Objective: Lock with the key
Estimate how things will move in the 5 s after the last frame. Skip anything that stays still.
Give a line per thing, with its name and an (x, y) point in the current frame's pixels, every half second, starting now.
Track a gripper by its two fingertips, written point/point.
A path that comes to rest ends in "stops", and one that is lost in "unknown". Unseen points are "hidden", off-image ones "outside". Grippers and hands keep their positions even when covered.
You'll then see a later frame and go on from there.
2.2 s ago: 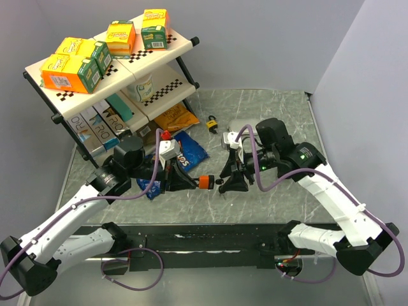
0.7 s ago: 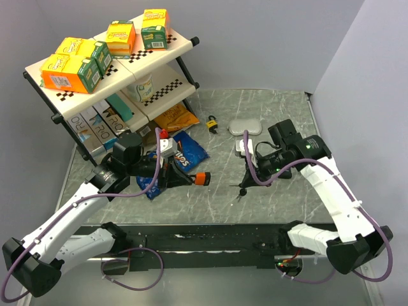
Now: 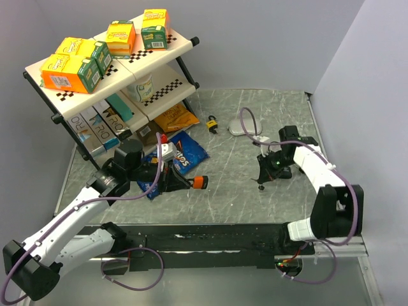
orange padlock: (198, 182) (198, 186) (198, 189) (198, 191) (200, 191) (200, 189) hidden hidden (231, 171) hidden hidden
black-headed keys: (260, 185) (261, 179) (262, 173) (261, 173) (261, 173) hidden hidden hidden (261, 173) stops
robot's left gripper: (190, 185)/(190, 186) (190, 188)/(190, 189) (190, 192)/(190, 192) (190, 194)/(191, 195) (193, 194)/(193, 194) (196, 192)/(196, 192) (197, 190)/(197, 190) (192, 186)/(195, 188) (182, 169)/(192, 174) (179, 170)/(191, 175) (178, 170)/(191, 175)
robot's right gripper: (260, 182)/(260, 182) (260, 173)/(260, 173) (259, 166)/(261, 165) (251, 153)/(264, 144) (222, 192)/(222, 166) (207, 198)/(204, 174) (205, 193)/(202, 175) (209, 184)/(209, 171) (239, 181)/(247, 176) (240, 177)/(250, 175) (243, 175)/(254, 175)

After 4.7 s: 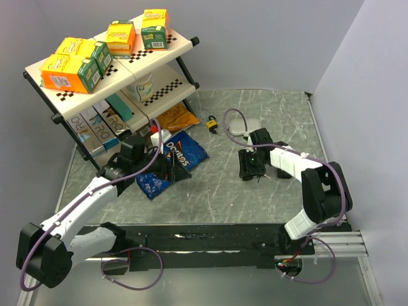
yellow padlock: (212, 124) (212, 124) (212, 124) (212, 124) (212, 124) (212, 124) (212, 124) hidden (212, 125) (222, 151) (229, 162)
small silver keys: (215, 132) (215, 132) (215, 132) (215, 132) (215, 132) (215, 132) (215, 132) (215, 132) (216, 133) hidden (233, 170)
robot's left gripper: (178, 170)/(191, 176) (178, 169)/(190, 175) (178, 168)/(190, 174) (178, 168)/(190, 174) (176, 163)/(186, 170) (173, 162)/(183, 170) (171, 163)/(181, 171) (170, 163)/(180, 170) (168, 164)/(179, 170) stops
robot's right gripper: (241, 176)/(251, 175) (245, 174)/(255, 173) (244, 173)/(258, 173) (239, 163)/(254, 162) (223, 125)/(237, 120) (212, 134)/(222, 130) (209, 133)/(219, 129) (208, 133)/(215, 130) (212, 134)/(212, 134) (224, 158)/(224, 158) (222, 174)/(237, 166)

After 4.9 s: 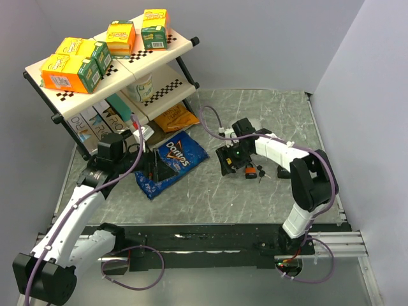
yellow padlock: (229, 163) (228, 162) (228, 162) (228, 162) (218, 158) (210, 175) (206, 186) (204, 191) (202, 193) (201, 190) (202, 183)
small silver keys: (233, 170) (233, 170) (233, 170) (233, 170) hidden hidden hidden hidden hidden hidden (215, 181)
robot's left gripper: (168, 165)/(178, 173) (166, 164)/(176, 175) (166, 165)/(175, 176) (166, 165)/(175, 176) (164, 166)/(174, 180) (166, 170)/(171, 194) (183, 176)/(184, 195) (193, 185)/(192, 195) (195, 188)/(194, 193) (193, 189)/(193, 190) (191, 181)/(191, 181)
robot's right gripper: (223, 175)/(236, 168) (223, 170)/(235, 159) (223, 170)/(233, 161) (225, 168)/(231, 162) (219, 164)/(223, 157) (218, 184)/(216, 176) (213, 194)/(209, 186) (210, 198)/(206, 190) (209, 200)/(205, 192) (211, 193)/(206, 180) (227, 171)/(231, 146)

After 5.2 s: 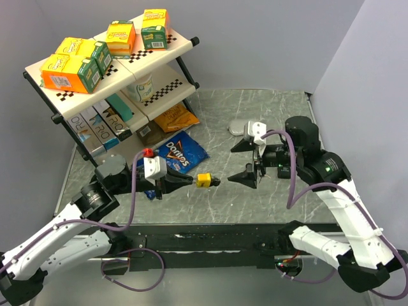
yellow padlock: (202, 180) (205, 180) (207, 177) (206, 176) (205, 176) (206, 179) (209, 181) (210, 186) (206, 182) stops
robot's left gripper: (192, 180)/(192, 180) (195, 178)/(195, 179) (197, 177)/(197, 177) (198, 175)/(198, 176) (200, 176)/(200, 176) (202, 179)/(203, 179) (205, 180)/(205, 181) (207, 186)/(207, 187) (196, 179)/(196, 180) stops
robot's right gripper: (227, 176)/(230, 150) (219, 193)/(216, 167) (212, 191)/(210, 177) (209, 187)/(208, 178) (208, 186)/(206, 178) (210, 189)/(209, 181) (211, 191)/(210, 184) (214, 198)/(213, 190) (212, 191)/(208, 173) (210, 191)/(206, 169) (207, 189)/(204, 175)

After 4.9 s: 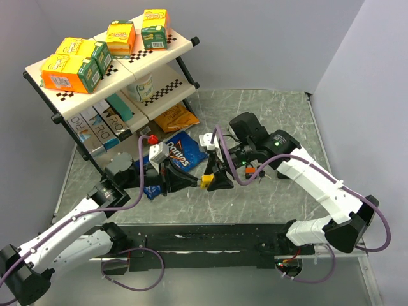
robot's left gripper: (197, 181)/(197, 181) (196, 172)/(198, 183) (193, 180)/(194, 190) (193, 182)/(194, 188) (194, 183)/(195, 184) (202, 188)/(202, 189) (206, 195)/(206, 195) (203, 191)/(203, 192) (189, 183)/(189, 184) stops
robot's right gripper: (207, 190)/(204, 175) (206, 188)/(205, 180) (206, 188)/(205, 180) (206, 188)/(205, 180) (206, 188)/(205, 181) (208, 194)/(207, 187) (212, 200)/(211, 193) (210, 197)/(209, 190) (215, 180)/(214, 163) (212, 184)/(210, 173) (210, 181)/(210, 181)

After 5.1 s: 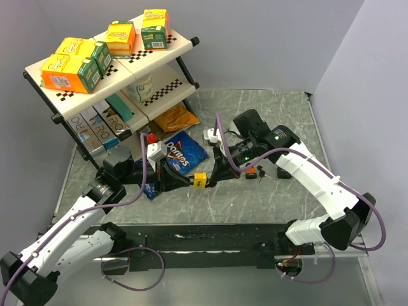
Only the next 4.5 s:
yellow padlock: (198, 180) (197, 178) (196, 180) (194, 185) (193, 190) (192, 194) (192, 199) stops
small silver keys: (210, 182) (218, 180) (225, 177) (224, 175) (221, 175) (220, 174) (219, 173) (219, 173) hidden hidden
robot's left gripper: (189, 182)/(189, 182) (187, 180)/(187, 180) (187, 181)/(187, 181) (185, 186)/(185, 186) (184, 190)/(184, 191) (183, 194)/(183, 195) (182, 198)/(182, 199) stops
robot's right gripper: (211, 181)/(211, 181) (221, 180)/(221, 180) (227, 177)/(227, 177) (224, 177)/(224, 177) (221, 174)/(222, 174) (219, 169)/(227, 163) (220, 193)/(217, 166) (214, 207)/(208, 179) (210, 210)/(202, 181) (210, 212)/(201, 182)

